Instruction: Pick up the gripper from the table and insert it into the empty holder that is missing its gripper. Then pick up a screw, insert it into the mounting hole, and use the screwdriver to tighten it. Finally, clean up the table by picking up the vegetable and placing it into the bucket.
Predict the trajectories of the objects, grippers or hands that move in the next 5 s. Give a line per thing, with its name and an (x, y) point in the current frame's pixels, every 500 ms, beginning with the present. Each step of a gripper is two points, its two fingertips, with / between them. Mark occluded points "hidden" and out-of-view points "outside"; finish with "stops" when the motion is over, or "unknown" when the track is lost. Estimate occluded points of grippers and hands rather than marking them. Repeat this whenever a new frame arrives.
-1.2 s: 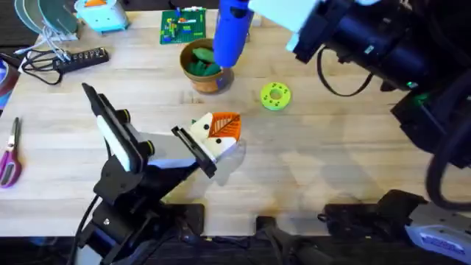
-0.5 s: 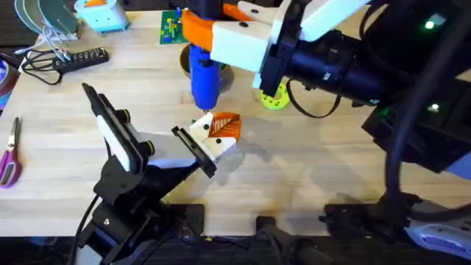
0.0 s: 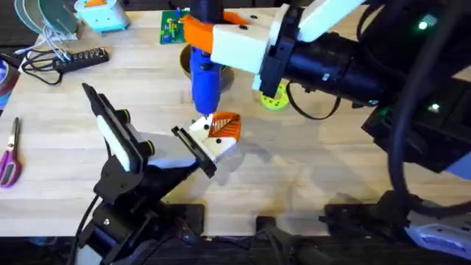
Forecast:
blue electric screwdriver: (206, 44) (203, 48) (201, 53) (203, 58) (207, 50) (224, 16) hidden hidden hidden (303, 57) (302, 57)
robot's left gripper: (240, 117)/(240, 117) (240, 117)/(240, 117) (240, 117)/(240, 117) (240, 117)/(240, 117) (240, 117)/(240, 117) (240, 117)/(240, 117) (240, 117)/(240, 117) (239, 117)/(239, 117) (236, 114)/(243, 121) (221, 101)/(253, 126) (176, 113)/(210, 108)
robot's right gripper: (191, 19)/(194, 18) (186, 27)/(188, 25) (186, 28)/(188, 27) (189, 34)/(191, 33) (187, 27)/(189, 25) outside (304, 38)/(305, 37) (304, 68)/(306, 59) (303, 70)/(319, 40) (308, 46)/(340, 19) (310, 48)/(346, 26)

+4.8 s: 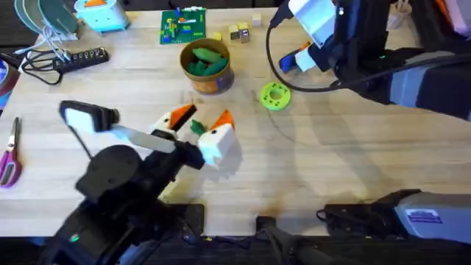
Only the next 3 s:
green toy vegetable: (205, 135) (205, 135) (205, 135) (204, 136) (205, 118) (204, 70) (202, 63)
robot's left gripper: (197, 108)/(229, 112) (176, 121)/(213, 113) (186, 136)/(218, 123) (202, 137)/(211, 132) (205, 128)/(205, 128) (197, 51)/(197, 51) (184, 44)/(184, 44)
robot's right gripper: (310, 44)/(344, 18) (310, 43)/(348, 26) (297, 44)/(335, 25) stops

